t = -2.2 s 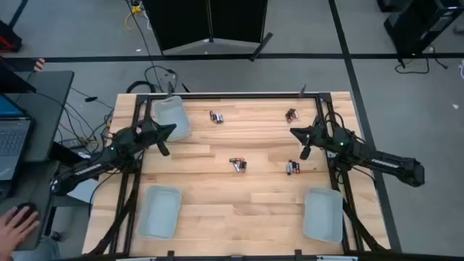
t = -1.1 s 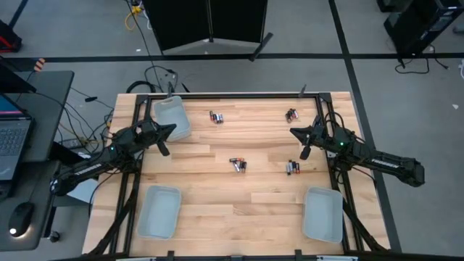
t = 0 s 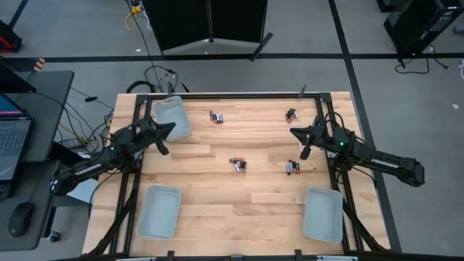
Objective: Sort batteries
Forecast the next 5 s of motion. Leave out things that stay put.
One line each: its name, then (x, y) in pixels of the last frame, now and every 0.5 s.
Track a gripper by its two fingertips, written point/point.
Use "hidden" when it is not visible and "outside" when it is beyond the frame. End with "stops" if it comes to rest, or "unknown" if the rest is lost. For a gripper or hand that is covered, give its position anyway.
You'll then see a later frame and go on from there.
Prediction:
robot's left gripper: (176, 124)/(176, 125) (187, 142)/(187, 142) (194, 147)/(194, 148) (214, 156)/(214, 157) (234, 167)/(234, 167) (225, 133)/(225, 133) (218, 122)/(219, 124) (221, 116)/(224, 122) (222, 118)/(224, 127) (220, 114)/(222, 123) (220, 113)/(222, 122)

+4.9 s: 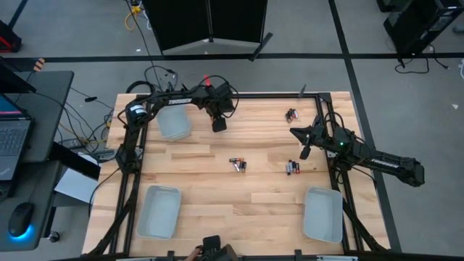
robot's left gripper: (220, 113)/(222, 123) (221, 112)/(222, 122) (219, 115)/(221, 125) (219, 115)/(221, 124) (221, 116)/(225, 124) (224, 115)/(230, 121) (223, 115)/(229, 120) (223, 119)/(224, 120) (220, 112)/(221, 114) (198, 110)/(199, 111) (175, 119)/(177, 120)

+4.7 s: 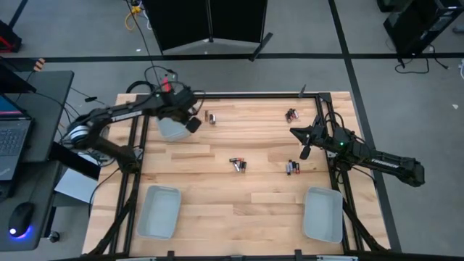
silver battery: (214, 119) (214, 119) (214, 119) (214, 119) (215, 119) (219, 119) (223, 119) (227, 119) (230, 119) (235, 119) (239, 119)
robot's left gripper: (185, 117)/(186, 118) (176, 118)/(178, 119) (175, 123)/(176, 124) (174, 118)/(179, 122) (197, 106)/(200, 109) (216, 126)/(216, 128) (220, 130)/(220, 131) stops
robot's right gripper: (290, 130)/(290, 129) (290, 130)/(290, 129) (290, 130)/(290, 129) (290, 130)/(290, 129) (290, 130)/(290, 129) (290, 129)/(291, 127) (291, 127)/(292, 125) (291, 127)/(291, 126) (290, 127)/(291, 126) (289, 128)/(289, 127) (284, 142)/(286, 138)

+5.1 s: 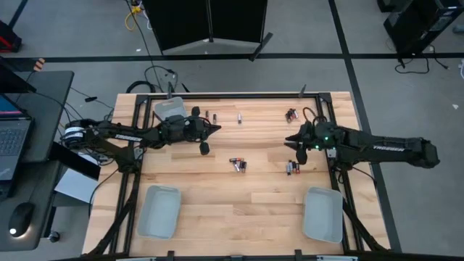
silver battery: (239, 119) (243, 118) (247, 118) (251, 118) (255, 118) (259, 118) (263, 118) (268, 117) (272, 117) (277, 117) (282, 117)
robot's right gripper: (284, 145)/(286, 140) (292, 161)/(294, 150) (298, 175)/(299, 161) (299, 175)/(300, 160) (299, 175)/(299, 160) (300, 175)/(299, 161) (301, 174)/(300, 163) (301, 175)/(301, 164) (306, 195)/(307, 183) (313, 214)/(316, 203) (318, 212)/(321, 202)

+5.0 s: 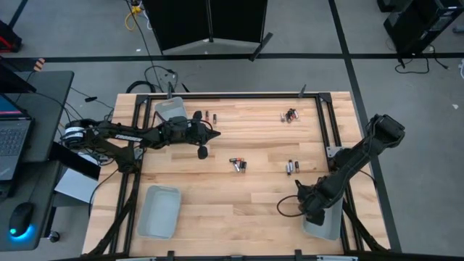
copper and black battery: (288, 118) (288, 118) (288, 118) (288, 118) hidden hidden hidden hidden hidden hidden (265, 121)
robot's right gripper: (318, 212)/(321, 202) (318, 216)/(321, 203) (325, 212)/(328, 199) (297, 170)/(297, 170) (284, 127)/(288, 124) (286, 123)/(291, 120) (287, 124)/(292, 121) (288, 123)/(292, 121) (287, 124)/(291, 122) (288, 123)/(290, 122) (279, 124)/(281, 123)

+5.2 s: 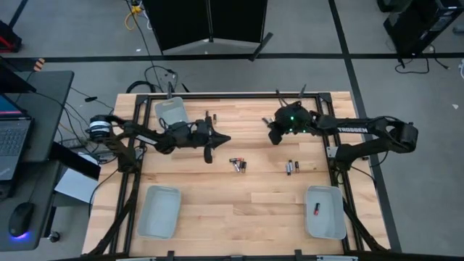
copper and black battery: (265, 121) (248, 137) (248, 141) (247, 145) (245, 146) (240, 147) hidden hidden hidden hidden hidden
robot's left gripper: (231, 139)/(231, 139) (235, 137)/(235, 141) (243, 137)/(242, 145) (251, 142)/(249, 150) (251, 146)/(250, 148) (245, 145)/(244, 148) (212, 160)/(212, 163) (172, 192)/(172, 195) (168, 205)/(168, 207) (165, 208)/(165, 211) (165, 209)/(165, 211)
robot's right gripper: (266, 127)/(267, 126) (250, 141)/(250, 139) (248, 147)/(248, 144) (248, 148)/(248, 146) (248, 149)/(248, 146) (248, 148)/(249, 139) (249, 142)/(250, 138) (247, 144)/(247, 143) (245, 149)/(245, 149) stops

